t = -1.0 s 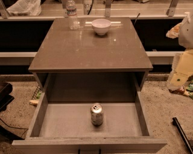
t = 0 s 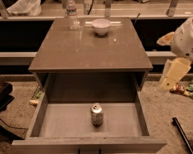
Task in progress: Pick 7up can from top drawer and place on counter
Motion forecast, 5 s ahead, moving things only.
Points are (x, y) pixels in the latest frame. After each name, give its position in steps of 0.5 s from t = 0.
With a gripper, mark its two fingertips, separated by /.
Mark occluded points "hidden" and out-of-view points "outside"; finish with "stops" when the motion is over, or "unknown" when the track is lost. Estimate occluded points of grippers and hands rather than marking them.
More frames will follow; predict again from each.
silver 7up can: (97, 114) (97, 114) (97, 114) (97, 114) (97, 114) (97, 114) (97, 114) (97, 114) (98, 112) (100, 91) (94, 66)
robot gripper: (157, 42)/(160, 90) (146, 56)/(146, 102) (134, 69)/(131, 115) (125, 79)/(120, 123) (121, 81)/(116, 122) (111, 91)/(106, 128) (98, 100)/(94, 126) (94, 104)/(91, 121) (94, 102)/(92, 119) (97, 80)/(94, 96) (90, 56)/(87, 68)

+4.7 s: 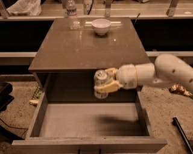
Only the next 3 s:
silver 7up can: (101, 84) (90, 57) (71, 35) (65, 35) (65, 39) (67, 43) (67, 43)
robot gripper: (98, 73)/(95, 88) (87, 47)/(83, 59) (67, 26)/(62, 34) (61, 26)/(57, 36) (61, 30)/(57, 40) (63, 35)/(59, 44) (63, 35)/(59, 45)

